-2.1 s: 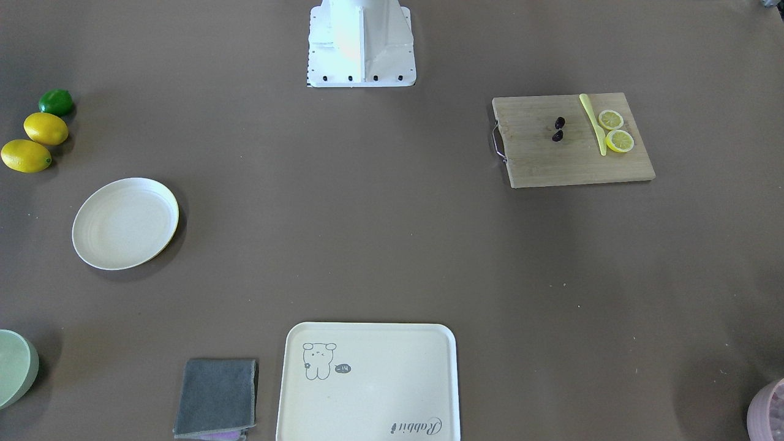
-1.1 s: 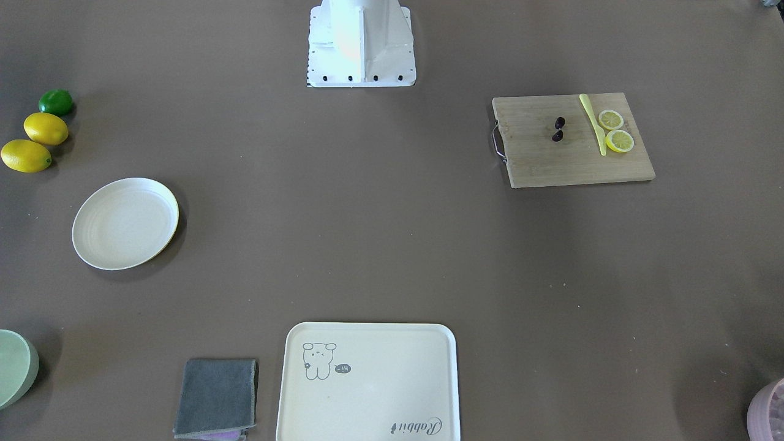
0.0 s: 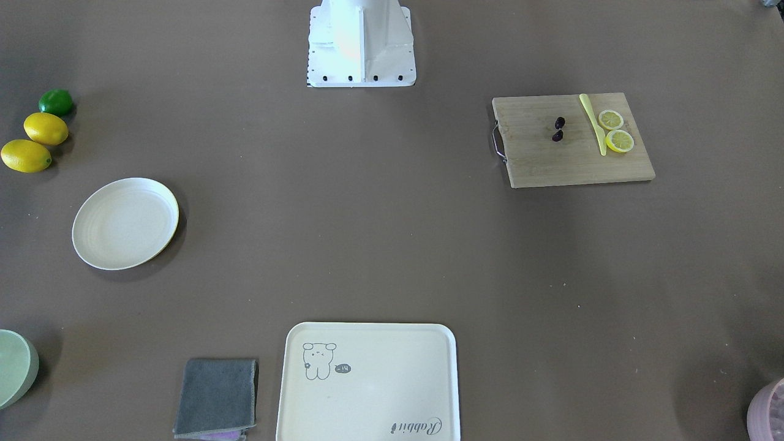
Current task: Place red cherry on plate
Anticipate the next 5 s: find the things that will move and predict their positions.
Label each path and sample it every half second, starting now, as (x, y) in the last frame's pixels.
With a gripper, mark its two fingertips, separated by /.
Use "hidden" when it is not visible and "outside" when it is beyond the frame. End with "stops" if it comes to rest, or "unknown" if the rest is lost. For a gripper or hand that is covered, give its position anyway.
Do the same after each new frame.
round white plate: (125, 224) (125, 224) (125, 224) (125, 224) (125, 224) (125, 224) (132, 222) (171, 214) (241, 198) (293, 182) (345, 166)
robot's left gripper: outside outside outside outside outside outside outside outside/(781, 111) (755, 115)/(715, 111) (688, 117)/(651, 115) (637, 119)/(600, 119)
robot's right gripper: outside outside outside (19, 199)/outside (62, 230)/(23, 243) (84, 234)/(51, 243) (92, 232)/(75, 238) (109, 226)/(107, 227) (199, 201)/(197, 202) (297, 174)/(295, 174) (320, 162)/(318, 162)

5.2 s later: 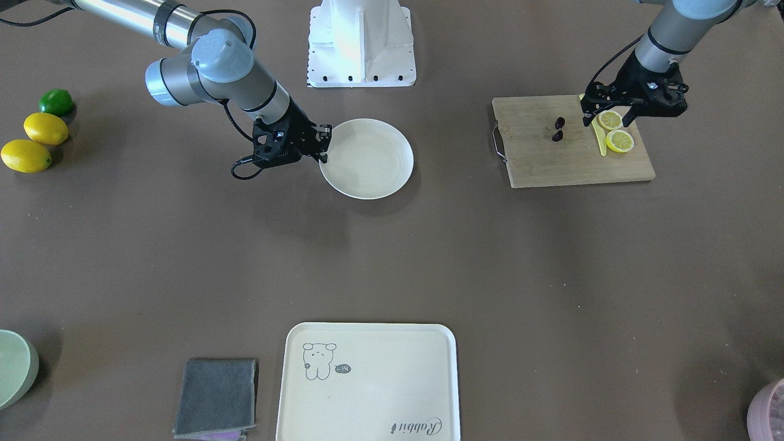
pair of dark red cherries: (559, 129) (559, 129) (559, 129) (559, 129) (559, 129) (538, 124) (468, 132) (412, 146) (394, 163) (376, 179) (370, 185)
robot's left gripper: (624, 124)/(587, 124) (598, 132)/(562, 130) (578, 135)/(546, 134) (571, 140)/(544, 140) (560, 142)/(555, 142) (545, 134)/(541, 134) (466, 141)/(464, 140) (405, 149)/(403, 149) (380, 148)/(373, 148) (409, 153)/(372, 153) (523, 163)/(474, 160)
robot's right gripper: (325, 160)/(323, 160) (328, 162)/(317, 164) (323, 169)/(288, 175) (321, 172)/(283, 177) (321, 172)/(283, 178) (312, 179)/(274, 184) (249, 199)/(210, 203) (190, 207)/(150, 212) (180, 207)/(140, 212) (161, 209)/(121, 214) (70, 212)/(24, 222)

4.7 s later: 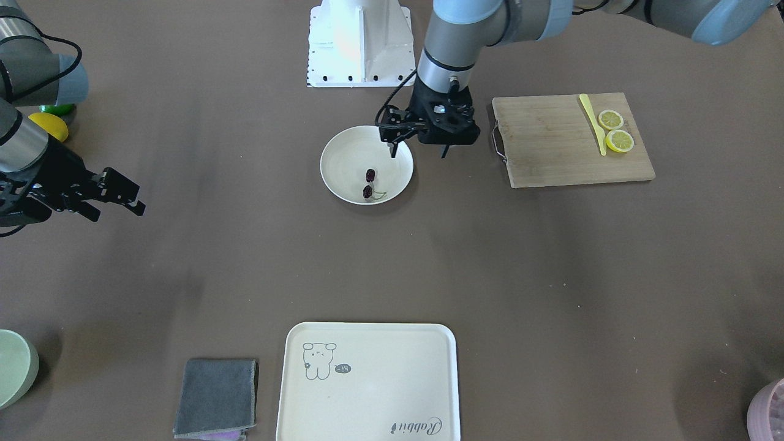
robot's left gripper: (438, 156)/(394, 156) (581, 167)/(529, 162) (775, 164)/(716, 150) outside/(780, 137) outside/(783, 138) outside stops
robot's right gripper: (143, 212)/(101, 217) (31, 211)/outside outside outside outside outside outside outside outside stops

